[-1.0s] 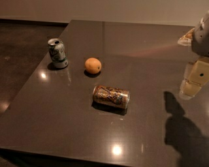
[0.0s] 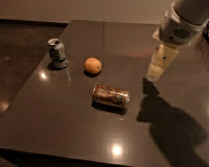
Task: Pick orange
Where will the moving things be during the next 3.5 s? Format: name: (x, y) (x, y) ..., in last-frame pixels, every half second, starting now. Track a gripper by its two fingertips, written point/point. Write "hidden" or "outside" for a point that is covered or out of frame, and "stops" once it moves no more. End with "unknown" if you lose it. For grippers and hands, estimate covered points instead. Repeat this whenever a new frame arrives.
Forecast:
orange: (93, 66) (93, 66) (93, 66) (93, 66) (93, 66) (94, 65) (98, 59) (105, 45)
robot gripper: (151, 79)/(154, 60) (123, 75)/(127, 57) (101, 74)/(106, 57) (87, 75)/(94, 58) (84, 76)/(91, 60) (86, 71)/(91, 61) (89, 64)/(94, 56) (97, 50)/(101, 42)

